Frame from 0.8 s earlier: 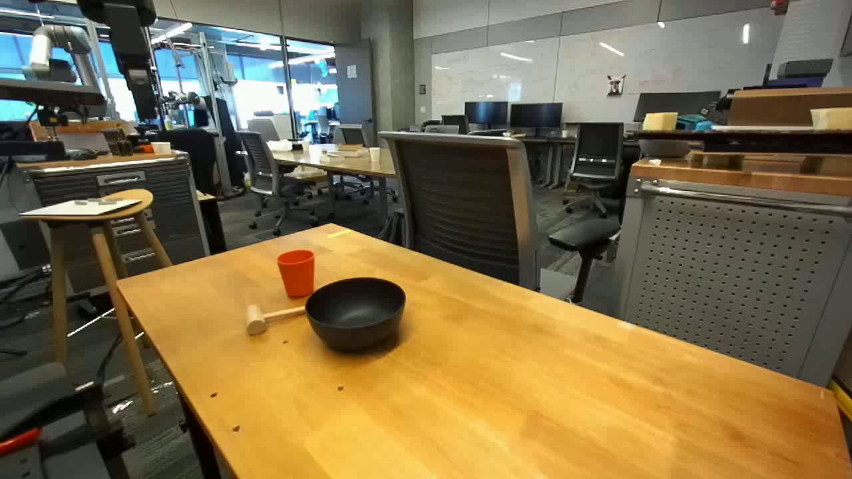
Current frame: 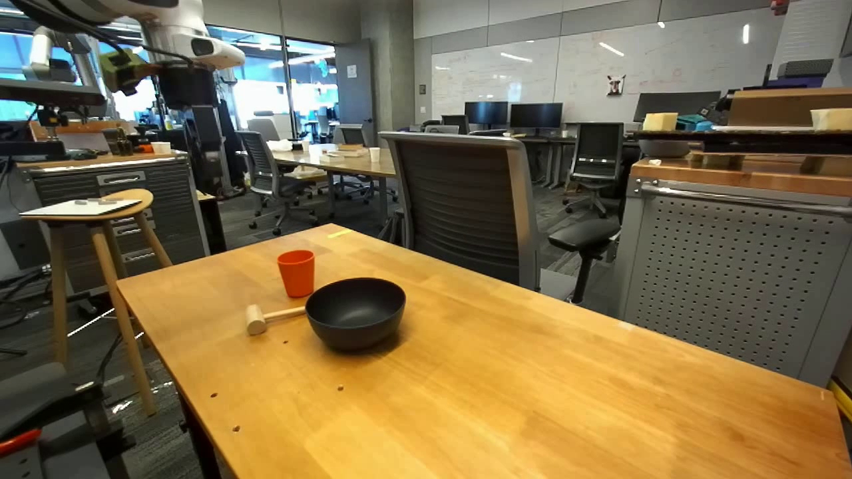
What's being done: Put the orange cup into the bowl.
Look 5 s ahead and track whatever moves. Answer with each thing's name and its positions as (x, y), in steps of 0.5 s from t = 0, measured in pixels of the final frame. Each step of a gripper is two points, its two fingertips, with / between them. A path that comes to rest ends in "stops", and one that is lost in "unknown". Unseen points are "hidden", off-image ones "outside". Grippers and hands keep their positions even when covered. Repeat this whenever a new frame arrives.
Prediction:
orange cup: (297, 273) (297, 273) (296, 273) (291, 275) (290, 274) (288, 272) (287, 271) (285, 271) (284, 270) (277, 273) (270, 272)
gripper: (218, 177)/(209, 180) (270, 234)/(258, 235) (291, 255)/(280, 255) (302, 272)/(299, 272) (299, 277)/(298, 277) (291, 271)/(290, 271) (286, 243)/(276, 242) (284, 241)/(268, 237) (287, 256)/(274, 247) (278, 279)/(267, 271) (267, 280)/(264, 277)

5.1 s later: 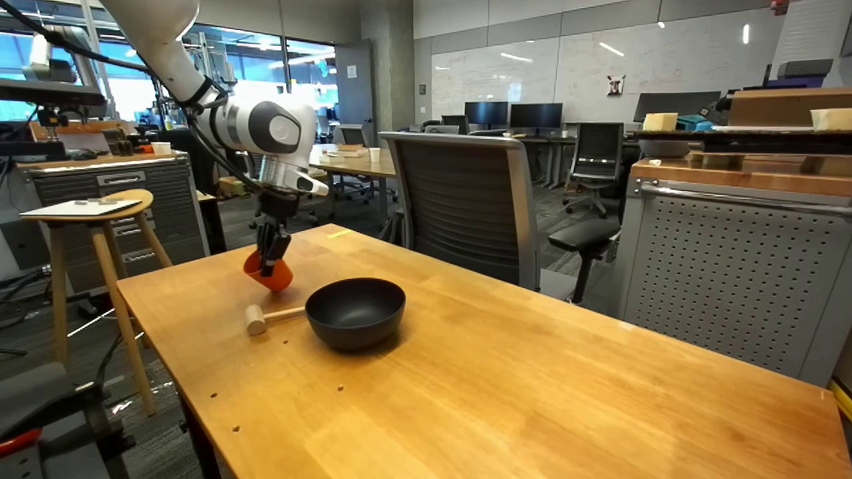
orange cup: (269, 271) (286, 248) (301, 204) (300, 245) (334, 285) (352, 295) (354, 301) (340, 303) (339, 305) (343, 306) (347, 307)
gripper: (268, 278)/(265, 276) (283, 246)/(282, 245) (290, 198)/(290, 198) (282, 240)/(283, 240) (317, 283)/(319, 281) (347, 299)/(349, 296) (330, 308)/(341, 293) (305, 267)/(313, 255) (301, 229)/(304, 224) (321, 273)/(321, 269) (320, 270)/(316, 267)

